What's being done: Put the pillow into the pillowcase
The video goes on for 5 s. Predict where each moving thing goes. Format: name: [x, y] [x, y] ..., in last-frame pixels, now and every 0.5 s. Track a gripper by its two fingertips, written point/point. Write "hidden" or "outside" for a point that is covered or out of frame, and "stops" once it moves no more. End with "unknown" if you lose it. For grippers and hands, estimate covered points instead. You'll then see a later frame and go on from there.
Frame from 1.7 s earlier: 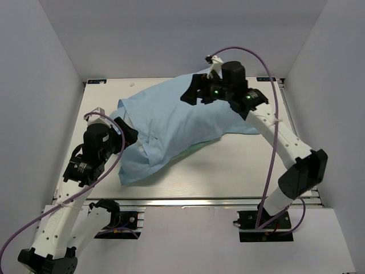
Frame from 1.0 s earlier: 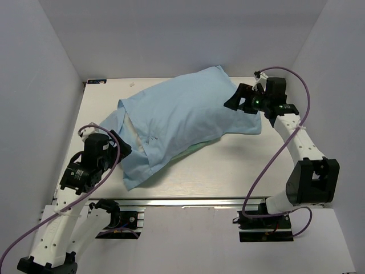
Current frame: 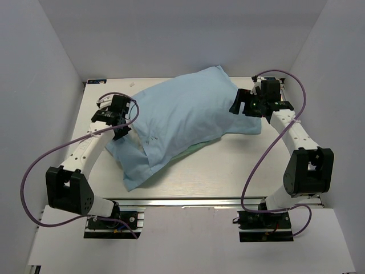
pillow in blue and green pillowcase: [182, 119] [182, 114] [181, 117] [182, 117] [187, 111] [200, 109] stops
robot's left gripper: [120, 135]/[120, 135] [132, 97]/[132, 97] [129, 112]/[147, 108] [133, 96]/[150, 93] [163, 93]/[176, 94] [173, 82]/[188, 84] [112, 135]/[128, 123] [131, 168]/[146, 159] [136, 160]/[155, 159] [127, 153]/[145, 152] [132, 148]/[147, 148]
robot's right gripper: [231, 110]/[246, 112] [228, 111]/[242, 113] [230, 109]/[245, 112] [241, 96]/[257, 99] [252, 118]/[267, 124] [255, 113]/[271, 119] [256, 112]/[271, 119] [256, 111]/[271, 119] [256, 112]/[271, 120] stops

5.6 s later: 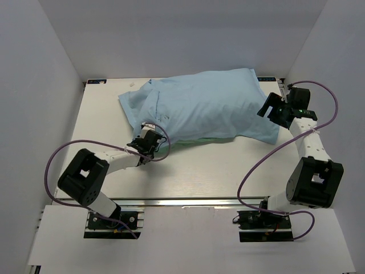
pillow in blue and green pillowcase: [200, 109] [200, 107] [199, 106] [198, 106] [197, 106] [196, 104] [200, 118] [195, 129] [195, 123] [196, 133] [195, 133]
robot's left gripper: [141, 152]/[144, 152] [134, 140]/[134, 140] [130, 133]/[130, 133] [128, 134]/[128, 134] [126, 133]/[126, 133] [109, 94]/[109, 94] [48, 68]/[48, 68] [106, 87]/[123, 81] [113, 82]/[131, 76] [96, 102]/[115, 92] [87, 114]/[106, 101]
robot's right gripper: [259, 113]/[274, 121] [263, 116]/[279, 125] [265, 139]/[282, 148] [256, 144]/[272, 148] [256, 140]/[258, 140] [293, 77]/[293, 77] outside [273, 94]/[280, 97] [264, 85]/[282, 89] [270, 97]/[289, 102] [270, 104]/[287, 111]

